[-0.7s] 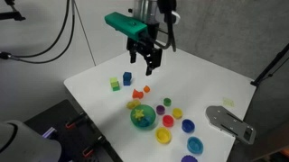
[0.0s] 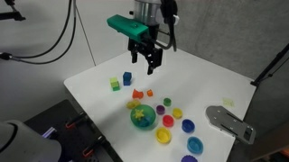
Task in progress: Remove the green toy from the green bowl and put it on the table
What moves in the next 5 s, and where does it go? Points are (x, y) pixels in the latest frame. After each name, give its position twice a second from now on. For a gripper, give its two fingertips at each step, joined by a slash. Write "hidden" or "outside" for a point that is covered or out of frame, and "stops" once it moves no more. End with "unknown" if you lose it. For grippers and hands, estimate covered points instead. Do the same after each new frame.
dark green toy: (144, 122) (144, 122) (144, 122) (144, 122) (144, 122) (144, 122) (144, 122) (145, 114) (146, 106) (147, 99) (149, 99)
gripper: (149, 75)/(135, 64) (151, 83)/(138, 74) (147, 101)/(136, 91) (147, 116)/(137, 106) (147, 123)/(138, 113) (146, 128)/(136, 117) (143, 128)/(138, 123) (142, 126)/(141, 124) (143, 117)/(142, 116) (146, 99)/(145, 98) (146, 94)/(145, 94)

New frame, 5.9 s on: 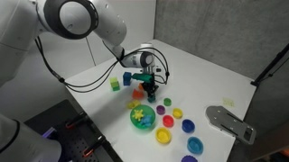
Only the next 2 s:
small orange cube: (142, 87) (143, 87) (144, 87) (146, 88) (148, 90)
gripper: (152, 97)/(150, 97) (156, 90)/(148, 88) (155, 82)/(144, 79) (155, 79)/(143, 73) (152, 74)/(138, 67)

